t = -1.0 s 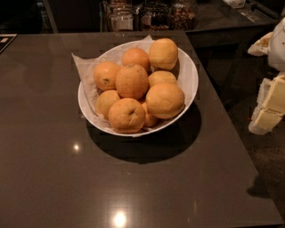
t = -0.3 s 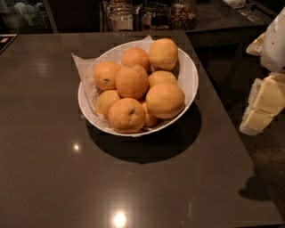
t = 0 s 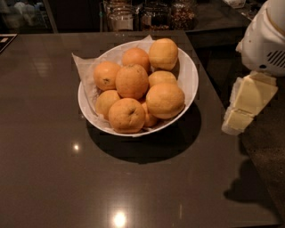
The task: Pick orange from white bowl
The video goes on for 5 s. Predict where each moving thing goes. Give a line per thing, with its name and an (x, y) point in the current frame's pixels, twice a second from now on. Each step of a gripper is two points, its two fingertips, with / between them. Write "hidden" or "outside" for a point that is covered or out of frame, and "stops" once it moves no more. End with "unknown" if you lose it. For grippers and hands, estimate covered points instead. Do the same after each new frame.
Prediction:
robot gripper: (230, 131)/(238, 49) (210, 134)/(222, 51) (200, 135)/(213, 53) (188, 125)/(200, 51) (180, 114)/(188, 54) (176, 114)/(183, 58) (172, 116)/(179, 65) (171, 118)/(176, 71) (169, 118)/(174, 77) (169, 120)/(172, 82) (170, 119)/(173, 82)

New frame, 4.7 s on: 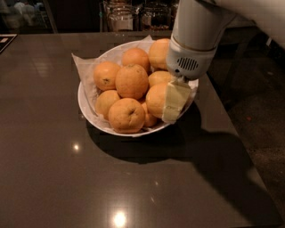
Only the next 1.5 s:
large orange: (165, 101) (166, 99) (167, 97) (168, 95)
robot gripper: (168, 121)/(172, 84) (170, 118)/(174, 81) (173, 115)/(177, 78) (174, 113)/(178, 77)

